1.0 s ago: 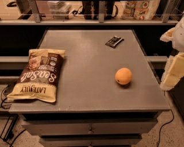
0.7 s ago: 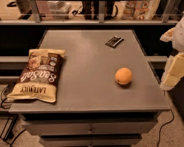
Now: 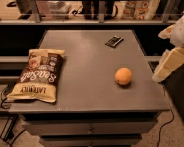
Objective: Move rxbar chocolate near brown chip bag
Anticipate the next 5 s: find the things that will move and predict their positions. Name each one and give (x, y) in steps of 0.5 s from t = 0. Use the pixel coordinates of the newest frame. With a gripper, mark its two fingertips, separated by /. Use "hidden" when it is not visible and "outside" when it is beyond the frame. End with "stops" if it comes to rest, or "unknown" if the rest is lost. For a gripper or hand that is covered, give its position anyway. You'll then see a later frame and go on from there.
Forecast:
black rxbar chocolate bar: (114, 42) (114, 42) (114, 42) (114, 42) (114, 42) (114, 42) (114, 42) (114, 42) (114, 42) (114, 42) (111, 39)
white gripper with tan fingers: (156, 79)/(156, 72) (143, 65)/(144, 58) (131, 51)/(134, 45) (128, 51)/(131, 45) (122, 49)/(125, 43) (114, 47)/(117, 41) (107, 46)/(110, 40) (106, 46)/(109, 40) (106, 46)/(109, 40) (107, 44)/(108, 42) (105, 41)/(106, 39)

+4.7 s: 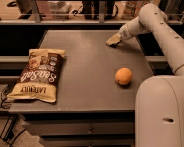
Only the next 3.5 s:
black rxbar chocolate bar: (114, 41) (109, 37) (104, 36) (99, 37) (91, 41) (82, 48) (76, 55) (71, 56)
white gripper with tan fingers: (107, 43)/(108, 42) (103, 39)/(104, 38) (99, 38)/(100, 36) (93, 39)/(95, 37) (86, 44)/(87, 41) (77, 51)/(79, 48) (71, 57)/(72, 54) (65, 58)/(67, 55)

